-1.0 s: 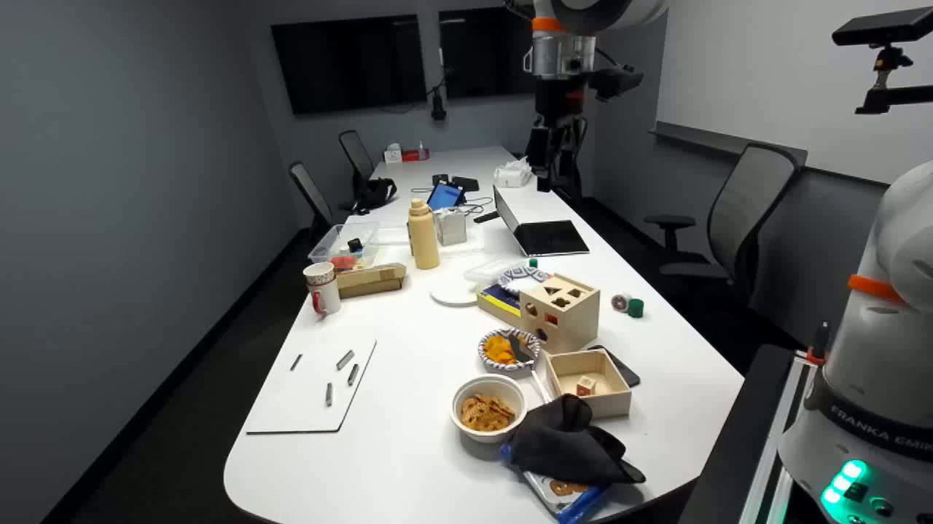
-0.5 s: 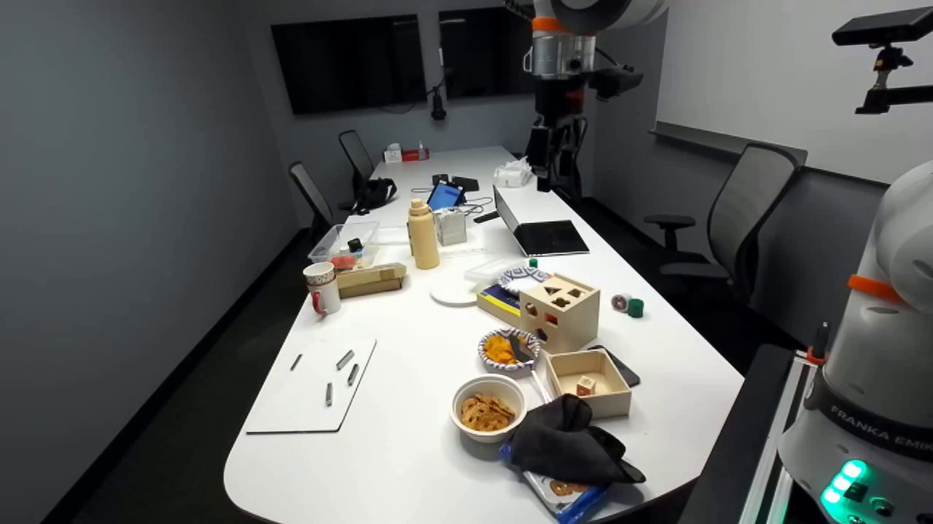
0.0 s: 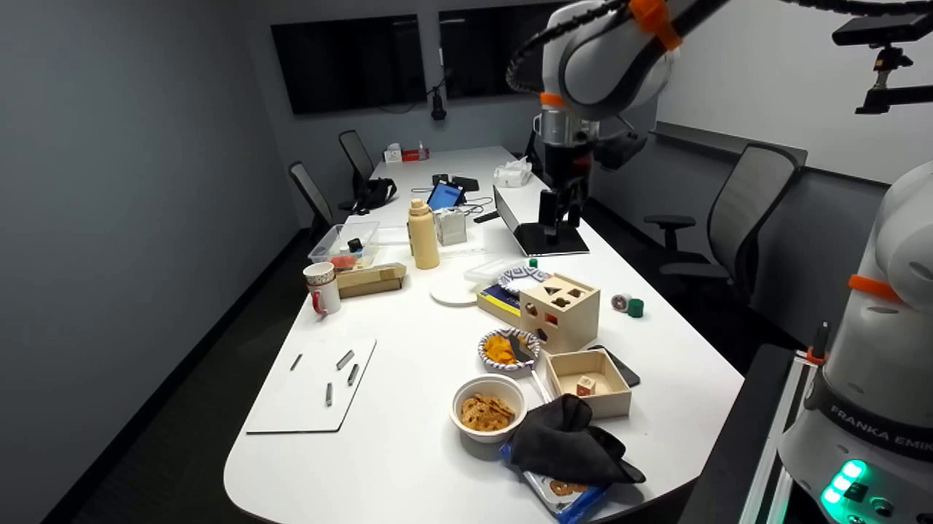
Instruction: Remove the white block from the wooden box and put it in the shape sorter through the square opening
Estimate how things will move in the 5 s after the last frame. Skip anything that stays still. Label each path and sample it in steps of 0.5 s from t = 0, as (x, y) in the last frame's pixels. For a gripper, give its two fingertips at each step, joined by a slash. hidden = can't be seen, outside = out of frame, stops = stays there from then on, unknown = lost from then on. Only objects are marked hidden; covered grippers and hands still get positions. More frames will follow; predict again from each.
small white wooden block: (586, 386) (586, 386) (586, 386) (586, 386) (586, 386) (586, 386) (586, 386) (586, 385) (585, 385) (584, 382) (579, 352)
gripper: (573, 226)/(554, 245) (587, 283)/(568, 304) (591, 323)/(571, 344) (598, 355)/(577, 375) (604, 366)/(582, 385) (599, 371)/(577, 389) (596, 374)/(572, 391) (597, 373)/(574, 392) (592, 382)/(579, 394) (587, 382)/(579, 391) (584, 354)/(575, 362)

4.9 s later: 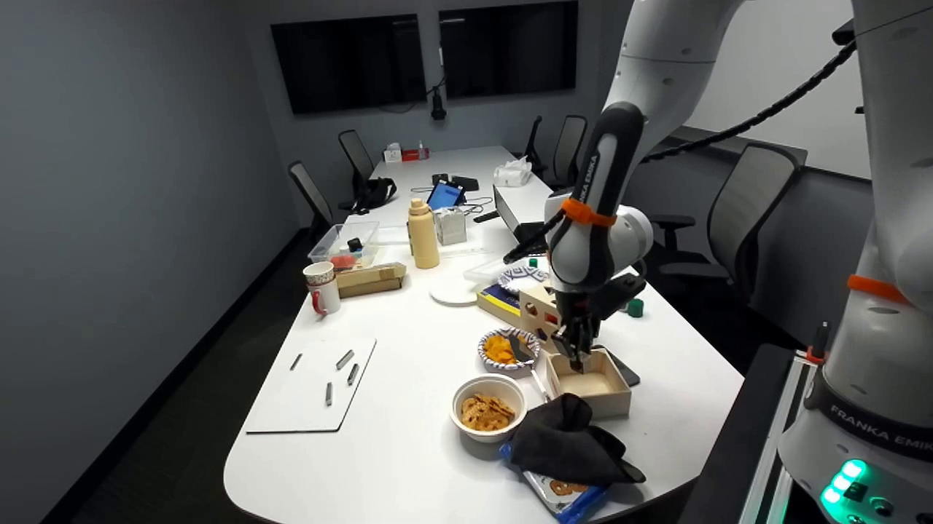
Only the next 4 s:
small white wooden block: (579, 360) (578, 309) (580, 291) (577, 288) (574, 289) (574, 290) (576, 288) (572, 292) hidden
gripper: (585, 361)/(576, 368) (583, 308)/(575, 315) (586, 291)/(578, 297) (581, 285)/(573, 291) (578, 285)/(570, 291) (578, 285)/(570, 291) (581, 285)/(573, 291) (578, 290)/(569, 296) (581, 288)/(564, 298)

